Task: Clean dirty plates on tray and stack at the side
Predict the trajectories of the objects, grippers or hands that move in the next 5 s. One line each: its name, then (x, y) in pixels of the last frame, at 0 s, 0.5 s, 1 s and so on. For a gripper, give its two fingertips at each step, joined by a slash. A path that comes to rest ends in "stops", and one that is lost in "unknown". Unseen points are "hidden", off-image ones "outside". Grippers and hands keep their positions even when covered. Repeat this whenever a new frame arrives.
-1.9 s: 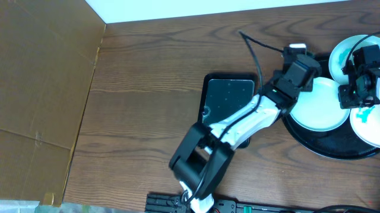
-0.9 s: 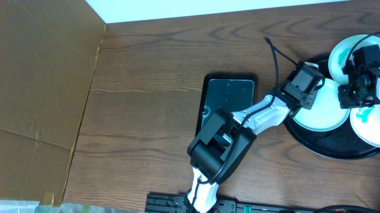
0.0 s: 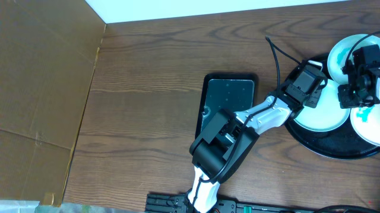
pale green plate: (320, 105) (320, 106) (320, 106) (320, 106) (317, 103) (315, 99) (320, 80) (329, 75) (347, 70) hidden hidden
left gripper: (303, 100)/(315, 106) (303, 106)/(315, 112) (303, 110)/(314, 116) (300, 111)/(312, 116) (290, 98)/(303, 103) (257, 98)/(270, 100) (230, 102)/(243, 105) (220, 104)/(233, 106) stops
right gripper: (340, 97)/(344, 101) (339, 97)/(343, 101) (339, 97)/(343, 101) (339, 97)/(343, 101) (338, 97)/(342, 101) (331, 95)/(337, 99) (333, 81)/(339, 80) (339, 79)/(345, 76) (370, 73)/(373, 75) outside outside

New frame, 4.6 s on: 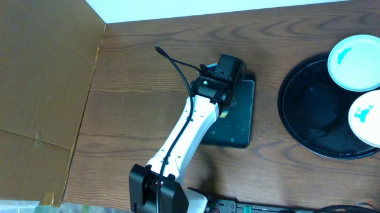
pale green plate: (360, 63) (360, 63) (360, 63) (360, 63) (360, 62) (360, 60) (344, 64) (330, 84) (319, 100) (313, 111) (313, 111)
right gripper: outside outside outside (377, 57)/(379, 64) outside (378, 67)/(379, 71) (372, 64)/(375, 68) (359, 78)/(362, 82) (348, 89)/(351, 94) (340, 97)/(344, 102) (337, 99)/(343, 103)

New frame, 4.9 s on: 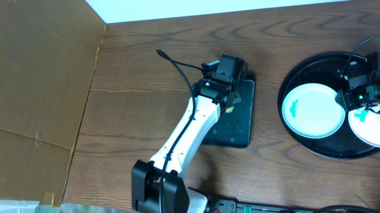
yellow and green sponge: (229, 105) (228, 108) (228, 110) (227, 111) (227, 112) (226, 111) (228, 106) (251, 102) (293, 109) (306, 107) (302, 97)
left gripper: (224, 100)/(237, 102) (223, 104)/(236, 104) (221, 108)/(234, 107) (220, 110)/(233, 108) (220, 110)/(233, 109) (219, 109)/(233, 108) (221, 104)/(235, 103) (244, 102)/(258, 102) (286, 110)/(301, 111) (301, 109)/(315, 111) (297, 100)/(311, 103)

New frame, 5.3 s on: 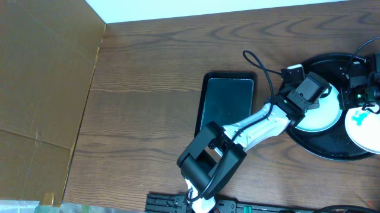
pale green plate: (312, 105) (312, 104) (312, 104) (312, 104) (311, 104) (309, 99) (309, 102) (309, 102) (309, 102) (327, 94) (343, 88)
white plate with blue stain: (376, 125) (376, 126) (376, 127) (376, 127) (376, 127) (370, 132) stops
yellow and green sponge: (306, 101) (305, 97) (305, 93) (306, 100) (303, 102) (294, 95) (309, 81) (299, 83) (283, 88) (254, 100) (234, 109)
left gripper: (300, 104)/(315, 106) (300, 100)/(314, 104) (299, 97)/(313, 101) (300, 103)/(315, 105) (297, 105)/(312, 107) (287, 97)/(300, 99) (300, 84)/(309, 93) (291, 85)/(299, 96) (277, 90)/(288, 94) (250, 98)/(263, 101) (231, 104)/(244, 107)
right gripper: (339, 99)/(343, 103) (339, 99)/(343, 103) (339, 99)/(343, 103) (339, 99)/(343, 103) (339, 99)/(343, 103) (337, 99)/(341, 102) (338, 99)/(341, 102) (338, 99)/(341, 102) (338, 99)/(341, 102) (345, 92)/(350, 96) (351, 89)/(356, 93)

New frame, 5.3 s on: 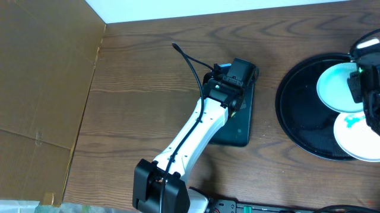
pale green plate: (348, 88) (349, 88) (349, 88) (348, 87) (341, 81) (331, 72) (340, 61) (352, 58) (360, 60) hidden hidden
right gripper: (351, 91)/(356, 95) (367, 93)/(371, 98) (369, 92)/(373, 96) (371, 92)/(375, 96) (360, 87)/(365, 90) (341, 79)/(346, 81) (347, 67)/(353, 63) (360, 65)/(365, 64) (374, 70)/(378, 73) outside outside

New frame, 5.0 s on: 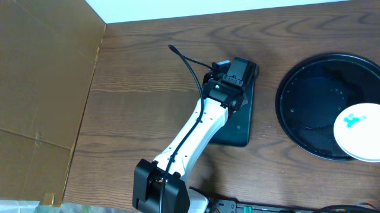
white plate with blue stain: (366, 133) (366, 133) (366, 133) (366, 133) (366, 124) (364, 95) (338, 87) (318, 99) (314, 103) (319, 103) (322, 103)
left gripper: (232, 101)/(245, 104) (232, 101)/(245, 104) (233, 100)/(246, 103) (233, 99)/(246, 102) (233, 99)/(246, 102) (233, 99)/(246, 102) (233, 98)/(246, 101) (231, 98)/(245, 100) (223, 101)/(238, 98) (222, 109)/(235, 106) (223, 109)/(236, 106)
right gripper: outside outside outside outside outside outside (365, 104)/(368, 108) (346, 103)/(349, 108) (342, 103)/(345, 107) (346, 103)/(349, 107) (349, 104)/(352, 108)

